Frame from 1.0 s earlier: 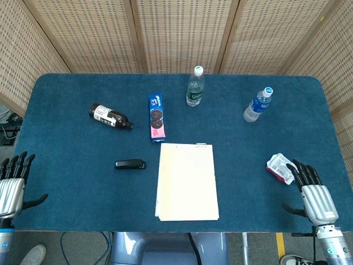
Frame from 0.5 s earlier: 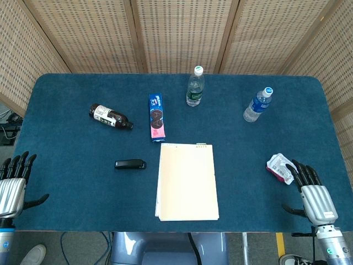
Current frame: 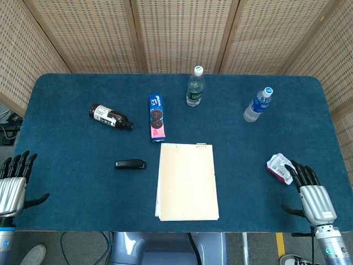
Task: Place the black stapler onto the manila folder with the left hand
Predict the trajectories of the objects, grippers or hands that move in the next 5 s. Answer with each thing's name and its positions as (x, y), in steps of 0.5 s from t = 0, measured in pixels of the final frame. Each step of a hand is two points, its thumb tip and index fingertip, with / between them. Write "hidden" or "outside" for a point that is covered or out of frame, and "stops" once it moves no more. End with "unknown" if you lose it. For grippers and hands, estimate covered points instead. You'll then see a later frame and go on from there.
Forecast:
black stapler: (130, 164) (130, 164) (130, 164) (130, 164) (130, 164) (135, 162) (147, 157) (174, 169) (180, 181) stops
left hand: (50, 194)/(37, 154) (63, 183)/(57, 144) (89, 172)/(89, 149) (106, 169)/(106, 153) (119, 169)/(120, 154) (133, 169)/(134, 154) (147, 166)/(148, 150) (174, 175)/(177, 160) (182, 185)/(186, 172) (182, 185)/(191, 163) (159, 182)/(166, 150)
right hand: (281, 205)/(285, 165) (280, 205)/(284, 165) (282, 203)/(287, 163) (283, 202)/(290, 162) (283, 203)/(289, 162) (283, 203)/(290, 162) (284, 202)/(291, 162) (286, 201)/(295, 160) (288, 200)/(299, 158) stops

